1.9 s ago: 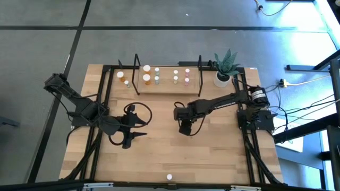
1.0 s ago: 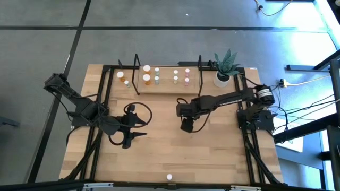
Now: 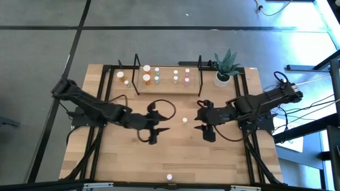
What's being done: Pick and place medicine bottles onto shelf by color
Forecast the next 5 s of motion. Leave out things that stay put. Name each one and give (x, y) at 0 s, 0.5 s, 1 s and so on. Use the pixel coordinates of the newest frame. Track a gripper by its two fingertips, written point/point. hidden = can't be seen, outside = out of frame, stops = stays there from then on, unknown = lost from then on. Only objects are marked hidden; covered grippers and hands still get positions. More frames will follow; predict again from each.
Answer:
robot's left gripper: (168, 120)/(168, 128) (179, 117)/(181, 125) (182, 119)/(183, 125) (182, 114)/(184, 121) (182, 115)/(184, 121) (183, 117)/(185, 123) (183, 114)/(185, 124) (184, 115)/(187, 125) (184, 115)/(187, 125) (185, 117)/(187, 124) (186, 117)/(187, 121)
robot's right gripper: (194, 127)/(195, 120) (198, 133)/(197, 125) stops

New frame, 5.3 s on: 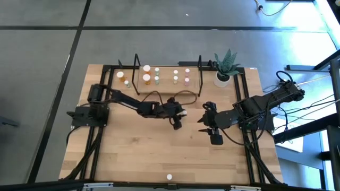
small yellow bottle with white cap: (184, 114) (178, 94) (175, 87) stops
robot's left gripper: (186, 112)/(187, 115) (178, 88)/(180, 90) (175, 86)/(177, 88) (175, 84)/(177, 86) (175, 85)/(177, 87) (175, 85)/(177, 87) (175, 85)/(177, 87) (175, 85)/(178, 87) (176, 83)/(179, 86) (176, 84)/(179, 87) (175, 80)/(179, 84)

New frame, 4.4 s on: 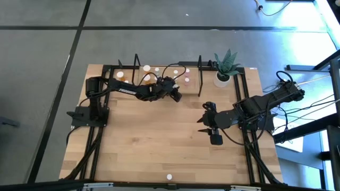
robot's left gripper: (176, 84)/(179, 87) (175, 80)/(179, 84) (176, 79)/(179, 83) (164, 91)/(167, 96) (153, 130)/(152, 136) (142, 145)/(141, 152) (136, 150)/(134, 157) (135, 149)/(134, 156) (136, 148)/(135, 155) stops
robot's right gripper: (198, 131)/(198, 123) (198, 131)/(198, 123) (198, 131)/(198, 123) (198, 131)/(197, 123) (198, 131)/(197, 123) (192, 137)/(191, 128) (182, 160)/(180, 151) (180, 168)/(177, 161) (177, 170)/(174, 162) (176, 169)/(173, 163) (177, 172)/(171, 162)

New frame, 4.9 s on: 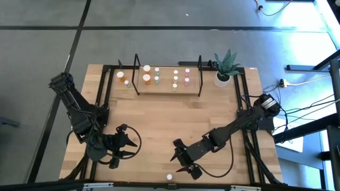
small pink bottle with white cap: (169, 177) (169, 177) (169, 177) (169, 177) (168, 176) (167, 174) (165, 172) (165, 154) (165, 136) (172, 120) (179, 104)
robot's left gripper: (137, 147)/(136, 154) (137, 147)/(136, 154) (137, 146)/(135, 153) (136, 146)/(135, 152) (136, 146)/(135, 152) (136, 146)/(135, 152) (136, 146)/(135, 152) (136, 146)/(135, 152) (136, 144)/(135, 151) (139, 138)/(139, 144) (144, 129)/(145, 136)
robot's right gripper: (176, 172)/(171, 162) (173, 177)/(167, 167) (173, 179)/(166, 170) (172, 181)/(165, 173) (171, 181)/(164, 174) (170, 179)/(166, 176) (164, 175)/(162, 171) (160, 164)/(159, 159) (161, 138)/(163, 134) (170, 114)/(173, 111) (178, 98)/(182, 95)

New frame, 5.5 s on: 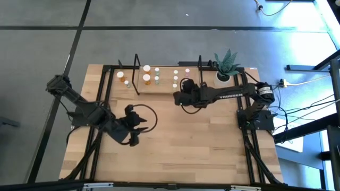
robot's left gripper: (147, 122)/(148, 128) (149, 113)/(151, 119) (149, 113)/(151, 118) (149, 109)/(152, 114) (149, 107)/(152, 112) (149, 107)/(152, 113) (149, 107)/(152, 113) (149, 108)/(152, 113) (149, 108)/(152, 113) (149, 107)/(151, 113) (138, 94)/(141, 98)

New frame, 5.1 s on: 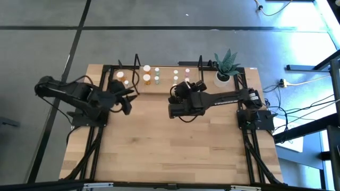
robot's left gripper: (135, 92)/(138, 96) (124, 87)/(128, 90) (119, 83)/(124, 85) (119, 76)/(124, 76) (121, 80)/(126, 79) stops
robot's right gripper: (181, 86)/(188, 82) (176, 97)/(181, 89) (177, 119)/(177, 110) (180, 124)/(178, 115) (181, 125)/(178, 116) (182, 108)/(181, 99) (186, 78)/(189, 70) stops

